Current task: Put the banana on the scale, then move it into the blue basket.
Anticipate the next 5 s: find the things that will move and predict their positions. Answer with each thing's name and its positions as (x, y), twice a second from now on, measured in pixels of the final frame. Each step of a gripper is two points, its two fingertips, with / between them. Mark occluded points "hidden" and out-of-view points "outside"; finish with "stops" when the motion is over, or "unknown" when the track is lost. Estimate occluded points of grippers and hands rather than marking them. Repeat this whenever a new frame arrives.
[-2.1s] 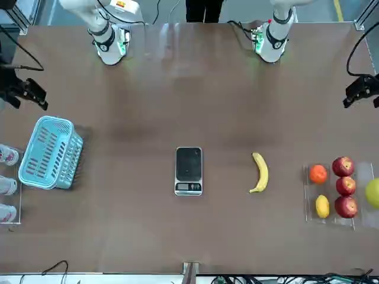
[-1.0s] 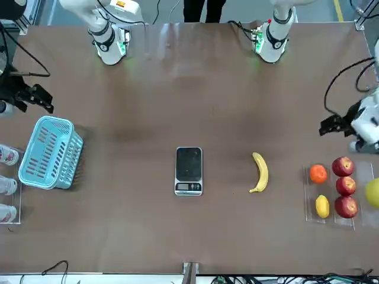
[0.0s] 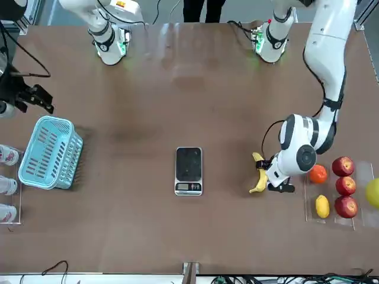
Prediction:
yellow banana: (262, 173) (259, 173) (255, 174) (252, 174) (212, 164) (193, 164) (192, 169) stops
left gripper: (52, 113)/(50, 102) (52, 113)/(50, 102) (52, 113)/(50, 102) (52, 113)/(50, 102) (52, 113)/(50, 102) (52, 113)/(50, 102) (52, 113)/(51, 102) (56, 114)/(56, 103) (74, 121)/(75, 110) (140, 146)/(147, 137) (180, 165)/(193, 160)
right gripper: (258, 168)/(271, 173) (255, 169)/(267, 174) (252, 171)/(263, 175) (249, 172)/(259, 175) (210, 163)/(219, 166) (190, 164)/(199, 166) (192, 167)/(201, 169) (199, 160)/(210, 164) (220, 153)/(231, 159) (287, 142)/(291, 150) (332, 117)/(331, 126)

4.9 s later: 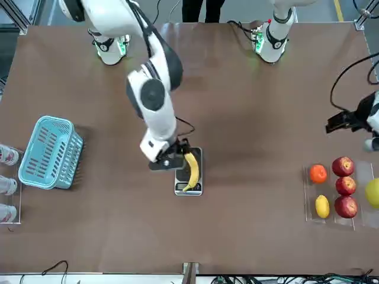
yellow banana: (192, 169) (192, 169) (192, 169) (192, 169) (191, 171) (161, 169) (85, 162) (43, 144) (46, 150) (57, 156) (67, 162)
left gripper: (178, 164)/(191, 158) (188, 169)/(203, 166) (188, 170)/(202, 168) (190, 172)/(199, 170) (189, 172)/(198, 171) (159, 169)/(168, 167) (85, 158)/(92, 154) (46, 146)/(51, 142) (47, 151)/(53, 147) (55, 154)/(61, 148) (63, 157)/(68, 150)
right gripper: (329, 123)/(327, 133) (344, 91)/(343, 101) (338, 92)/(337, 102) stops

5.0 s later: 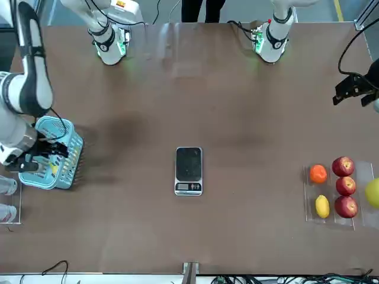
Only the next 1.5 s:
left gripper: (63, 157)/(68, 150) (57, 132)/(58, 121) (39, 94)/(37, 82) (41, 97)/(40, 85)

